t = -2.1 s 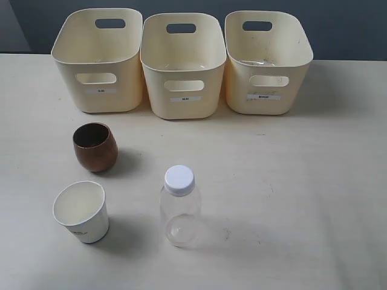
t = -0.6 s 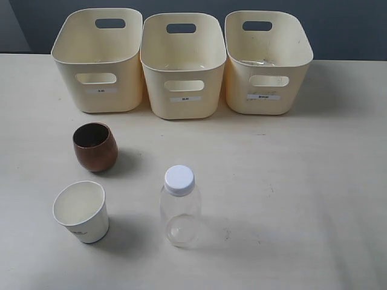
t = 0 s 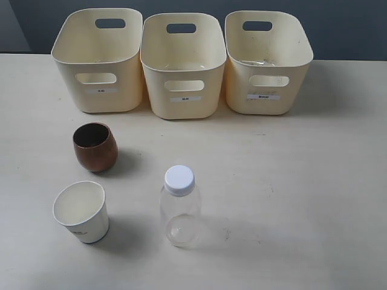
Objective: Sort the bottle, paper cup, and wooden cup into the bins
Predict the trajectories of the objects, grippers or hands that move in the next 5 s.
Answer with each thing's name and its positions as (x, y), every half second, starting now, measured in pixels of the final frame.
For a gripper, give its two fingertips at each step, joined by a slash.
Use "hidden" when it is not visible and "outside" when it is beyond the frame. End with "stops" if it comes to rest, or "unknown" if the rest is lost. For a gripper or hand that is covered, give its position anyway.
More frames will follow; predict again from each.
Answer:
clear plastic bottle with white cap: (180, 207) (180, 207) (180, 207) (180, 207) (180, 207) (180, 207) (179, 207) (179, 186) (221, 109) (270, 43) (281, 28)
robot's right gripper: outside (216, 120)/(234, 105) (178, 160)/(220, 120) (168, 189)/(200, 146) (161, 196)/(192, 154) (155, 195)/(186, 156) (156, 201)/(185, 163) (161, 190)/(179, 167) (219, 75)/(246, 67) outside outside

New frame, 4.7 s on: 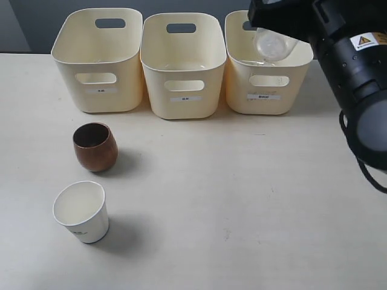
clear plastic bottle with white cap: (284, 27) (279, 29) (275, 32) (273, 34) hidden hidden hidden (256, 61) stops
robot's right gripper: outside outside outside outside (257, 10)/(298, 10) (215, 56)/(251, 50) (141, 119)/(178, 102) (108, 167)/(147, 144) (96, 196)/(135, 170) (93, 195)/(133, 171) (93, 190)/(134, 169)

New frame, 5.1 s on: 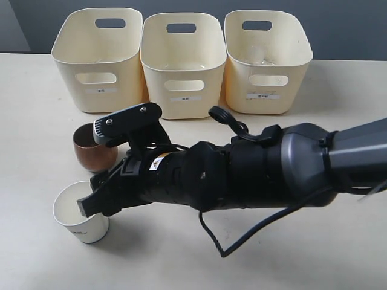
white paper cup: (82, 211) (82, 211) (82, 211) (82, 211) (82, 211) (83, 214) (72, 182) (131, 48) (178, 20) (187, 46) (193, 65)
robot's right gripper: (93, 191)/(134, 170) (84, 191)/(127, 170) (84, 192)/(127, 171) (88, 199)/(130, 179) (74, 203)/(116, 184) (91, 201)/(97, 198) (85, 169)/(86, 168) (145, 41)/(146, 41) outside (183, 17)/(206, 14) (168, 35)/(200, 31)

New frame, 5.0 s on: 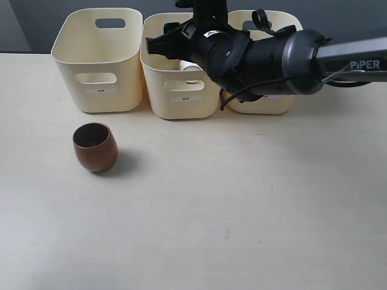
brown wooden cup: (95, 147) (95, 147) (95, 147) (95, 147) (95, 147) (95, 147) (95, 147) (95, 147) (95, 147) (93, 150) (86, 114)
robot's right gripper: (168, 35)/(200, 31) (126, 68)/(158, 64) (73, 113)/(109, 108) (74, 127)/(107, 121) (86, 132)/(117, 127) (85, 141)/(115, 137) (89, 136)/(119, 132) (91, 131)/(121, 129) (92, 137)/(121, 135) (91, 141)/(120, 140) (102, 145)/(106, 145)

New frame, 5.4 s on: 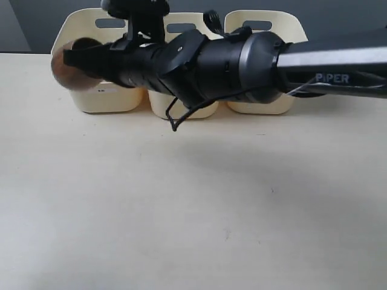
brown wooden cup: (78, 64) (95, 58) (112, 52) (118, 50) stops
robot's right gripper: (102, 66)/(107, 66) (97, 16)/(102, 17) (95, 24)/(120, 27) (82, 35)/(115, 37) (49, 31)/(84, 20) (105, 25)/(139, 13) (194, 2)/outside outside outside outside (324, 199)/(353, 187)

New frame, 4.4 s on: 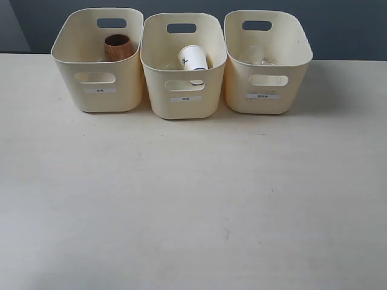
robot's right gripper: outside (339, 186)/(368, 175) (315, 207)/(343, 186) (314, 211)/(343, 187) (328, 212)/(358, 188) (378, 184)/outside outside outside outside outside outside

